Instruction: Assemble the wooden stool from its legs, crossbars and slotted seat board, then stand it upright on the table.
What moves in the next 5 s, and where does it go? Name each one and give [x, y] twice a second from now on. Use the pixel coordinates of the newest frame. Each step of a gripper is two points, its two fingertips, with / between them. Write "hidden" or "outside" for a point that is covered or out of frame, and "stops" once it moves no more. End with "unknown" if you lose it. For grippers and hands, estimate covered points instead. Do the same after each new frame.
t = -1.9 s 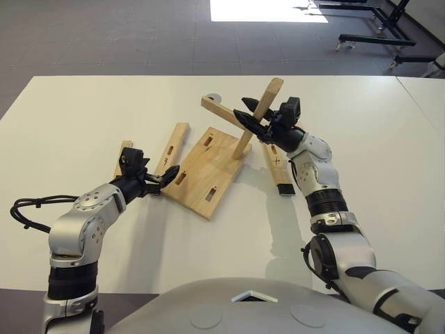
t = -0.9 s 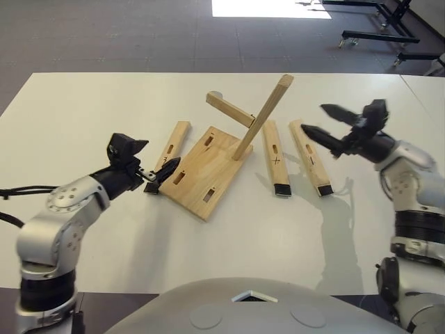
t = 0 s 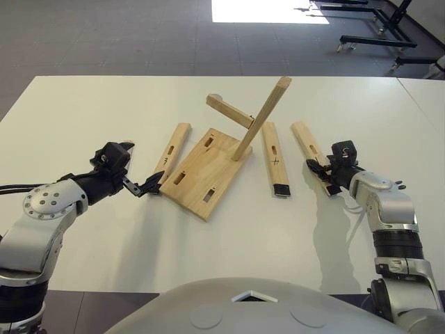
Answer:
long wooden leg with taped tip: [315, 159] [320, 153] hidden hidden [252, 2] [247, 2] [244, 4] [241, 5] [195, 11] [121, 23] [91, 34]
left gripper: [164, 171]/[134, 144] [161, 161]/[129, 138] outside outside outside outside outside outside outside outside outside
right gripper: [307, 160]/[328, 155] [311, 154]/[329, 152] outside outside outside outside outside outside outside outside [265, 147]/[255, 109]

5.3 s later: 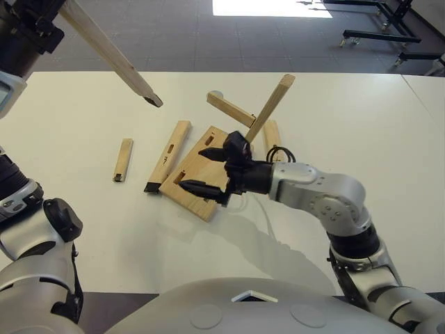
slotted wooden seat board: [207, 173] [207, 173] [211, 173] [227, 175] [237, 176] stops
wooden leg marked 2: [263, 117] [263, 117] [264, 114] [265, 108] [265, 103] stops
long wooden leg with taped tip: [95, 37] [106, 40] [112, 42] [114, 48] [117, 54] [111, 55] [77, 40] [88, 43] [100, 55] [131, 86] [164, 93]
left gripper: [76, 0]/[67, 0] [96, 0]/[85, 0] [108, 0]/[97, 0] [110, 0]/[99, 0] [118, 4]/[107, 5] [128, 15]/[116, 18] [108, 27]/[95, 29] [100, 12]/[89, 13] [96, 11]/[87, 12] [126, 47]/[119, 49] [165, 55]/[157, 57]
right gripper: [178, 183]/[198, 152] [175, 192]/[193, 159] [183, 206]/[196, 169] [216, 217]/[213, 179] [236, 219]/[223, 180] [233, 204]/[226, 160] [233, 165]/[241, 122] [235, 158]/[247, 119] [236, 153]/[251, 117] [232, 168]/[244, 134] [223, 190]/[235, 159]

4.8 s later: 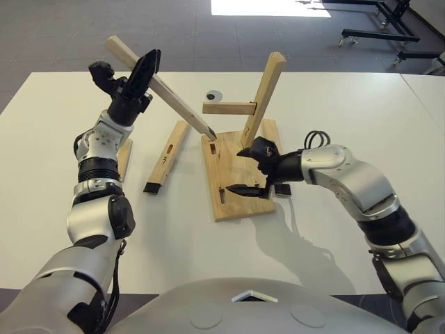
long wooden leg with taped tip: [161, 88] [170, 99] [165, 89] [173, 93] [171, 93] [170, 93] [172, 94] [175, 102] [173, 102] [179, 102] [184, 106]
left gripper: [160, 49]/[153, 51] [173, 63]/[162, 68] [172, 54]/[161, 57] [183, 64]/[181, 59] [182, 66]/[180, 61] [182, 69]/[178, 62] [186, 70]/[182, 63] [187, 80]/[184, 73] [186, 79]/[182, 72] [193, 79]/[189, 73] [198, 85]/[193, 79]
right gripper: [226, 188]/[236, 154] [220, 194]/[232, 165] [224, 200]/[236, 170] [207, 201]/[221, 171] [214, 200]/[226, 168] [220, 199]/[232, 164] [222, 199]/[229, 161] [229, 197]/[236, 161] [229, 185]/[239, 148] [226, 182]/[238, 146] [223, 181]/[236, 147]

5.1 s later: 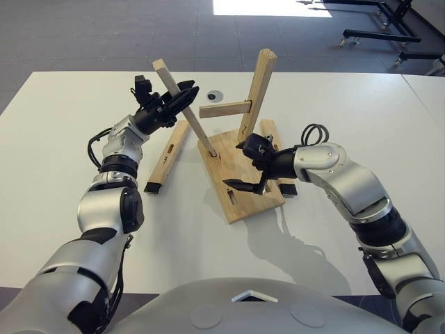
long wooden leg with taped tip: [185, 107] [187, 107] [189, 107] [191, 107] [191, 107] [191, 107] [193, 106] [194, 107] stops
left gripper: [199, 87]/[194, 81] [203, 90]/[198, 83] [208, 93]/[202, 85] [213, 97]/[207, 87] [212, 96]/[206, 87] [212, 95]/[206, 86] [213, 95]/[207, 86] [215, 96]/[209, 88] [215, 97]/[209, 88] [216, 98]/[212, 89] [217, 99]/[212, 90]
right gripper: [222, 181]/[236, 147] [222, 182]/[235, 148] [221, 182]/[235, 148] [220, 183]/[234, 149] [220, 173]/[233, 141] [220, 165]/[231, 137] [220, 157]/[227, 139] [222, 126]/[227, 118] [222, 88]/[225, 85] [217, 67]/[221, 63] [222, 85]/[226, 82]

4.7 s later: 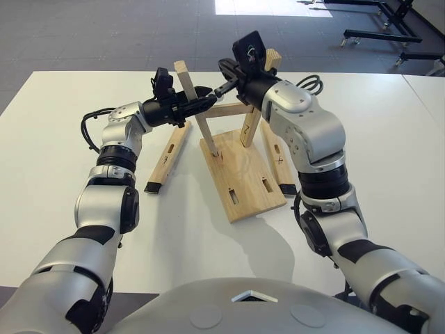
slotted wooden seat board: [242, 174] [242, 174] [243, 175] [243, 177] [243, 175] [244, 171] [244, 169] [244, 165] [245, 162] stops
wooden leg marked 2: [259, 97] [259, 97] [262, 100] [266, 103] [268, 101] [268, 99] [266, 97] [263, 93] [259, 90] stops
short wooden crossbar: [228, 109] [227, 111] [229, 114] [231, 117] [235, 116] [236, 114] [234, 112] [232, 110] [231, 107] stops
long wooden leg with taped tip: [196, 109] [196, 109] [200, 111] [203, 113] [207, 112] [208, 111] [207, 110] [205, 108] [203, 106] stops
left gripper: [217, 98]/[212, 90] [218, 99]/[213, 90] [221, 104]/[217, 95] [225, 109]/[220, 99] [229, 110]/[224, 99] [231, 109]/[225, 97] [230, 107]/[223, 95] [227, 104]/[220, 93] [225, 101]/[217, 91] [207, 111]/[196, 101] [186, 124]/[169, 114]
right gripper: [218, 63]/[222, 60] [225, 99]/[229, 97] [227, 101]/[230, 98] [228, 102]/[232, 99] [235, 85]/[239, 82] [236, 89]/[240, 87] [231, 97]/[235, 95] [227, 92]/[231, 90] [223, 87]/[227, 85] [234, 89]/[238, 87] [248, 93]/[251, 90]

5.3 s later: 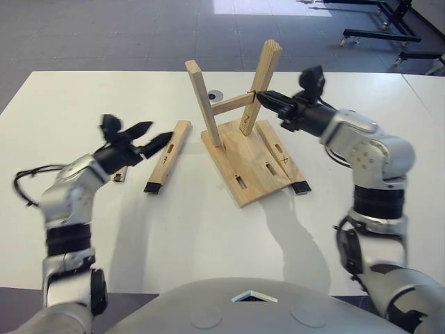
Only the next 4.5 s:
slotted wooden seat board: [245, 161] [245, 161] [245, 161] [245, 161] [239, 162] [226, 164] stops
wooden leg marked 2: [260, 88] [259, 88] [259, 88] [259, 88] [259, 91] [259, 97] stops
long wooden leg with taped tip: [204, 104] [203, 104] [203, 104] [203, 104] [201, 102] [197, 98] stops
wooden leg marked 4: [282, 157] [282, 157] [282, 157] [282, 157] [285, 155] [293, 152] stops
short wooden crossbar: [122, 161] [122, 161] [122, 161] [122, 161] [122, 161] [122, 161] [122, 161] [122, 161] [98, 106] [74, 51]
left gripper: [173, 132]/[153, 122] [124, 129]/[104, 147] [114, 133]/[91, 150] [101, 141]/[74, 159] [107, 145]/[79, 162] [113, 147]/[84, 162] [121, 154]/[97, 163] [129, 164]/[111, 165] [106, 109]/[87, 109] [83, 55]/[63, 53]
right gripper: [256, 95]/[259, 92] [273, 152]/[276, 148] [270, 146]/[280, 131] [269, 142]/[281, 120] [265, 163]/[273, 139] [253, 175]/[259, 152] [252, 169]/[261, 146] [253, 158]/[266, 136] [280, 119]/[296, 99] [307, 81]/[327, 62]

